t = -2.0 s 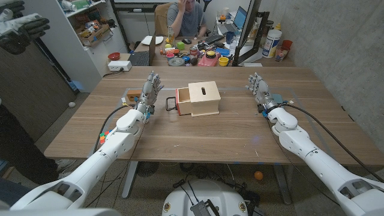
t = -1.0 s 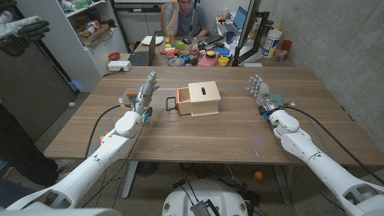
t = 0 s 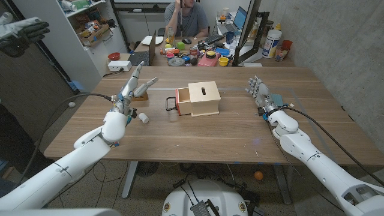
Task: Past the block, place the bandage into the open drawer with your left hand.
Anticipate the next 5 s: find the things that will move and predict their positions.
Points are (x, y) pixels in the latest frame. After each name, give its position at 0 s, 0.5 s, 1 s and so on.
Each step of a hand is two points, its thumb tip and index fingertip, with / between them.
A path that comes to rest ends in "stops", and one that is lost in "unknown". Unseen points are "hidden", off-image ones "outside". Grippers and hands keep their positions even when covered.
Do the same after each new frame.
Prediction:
left robot hand: (157, 79)/(143, 62) (159, 83)/(146, 59) (154, 83)/(145, 59) (150, 85)/(142, 61) (149, 90)/(143, 65) (152, 97)/(148, 73) (152, 103)/(149, 80) (151, 108)/(149, 86) (150, 114)/(149, 92) (149, 118)/(149, 97) (148, 121)/(151, 101)
right robot hand: (245, 90)/(256, 76) (245, 91)/(256, 77) (246, 91)/(257, 77) (246, 91)/(257, 78) (247, 92)/(258, 78) (248, 92)/(259, 79) (248, 93)/(259, 80) (249, 93)/(260, 81) stops

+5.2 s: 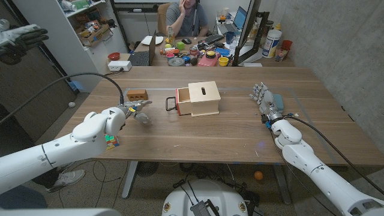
white bandage roll: (143, 118) (143, 118) (144, 119) (143, 122) (139, 121) (138, 117) (138, 109) (138, 101) (141, 94) (147, 87) (153, 84)
left robot hand: (148, 122)/(152, 102) (147, 124)/(152, 107) (145, 126)/(150, 114) (140, 126)/(147, 118) (136, 124)/(143, 117) (135, 120)/(142, 113) (134, 113)/(142, 106) (135, 105)/(142, 98) (137, 98)/(144, 91) (142, 91)/(149, 84) (148, 87)/(156, 81)

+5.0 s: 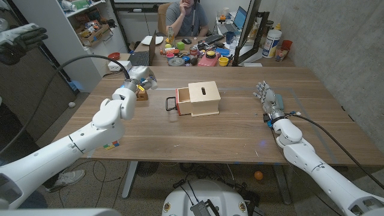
white bandage roll: (153, 84) (162, 80) (170, 77) (178, 79) (183, 83) (183, 87) (185, 90) (190, 92) (193, 94) stops
left robot hand: (149, 86)/(156, 81) (158, 83)/(165, 77) (166, 80)/(173, 74) (173, 81)/(181, 76) (178, 83)/(186, 80) (178, 86)/(186, 85) (181, 90)/(188, 88) (187, 94)/(193, 88) (191, 96)/(195, 89) (192, 93)/(195, 85) (193, 88)/(195, 80)
right robot hand: (253, 93)/(264, 81) (254, 93)/(264, 81) (253, 93)/(263, 81) (253, 92)/(263, 80) (254, 89)/(264, 77) (253, 80)/(263, 68) stops

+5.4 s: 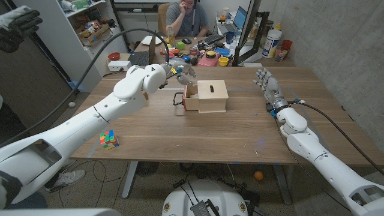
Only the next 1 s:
left robot hand: (194, 84)/(195, 76) (196, 76)/(195, 64) (196, 67)/(193, 50)

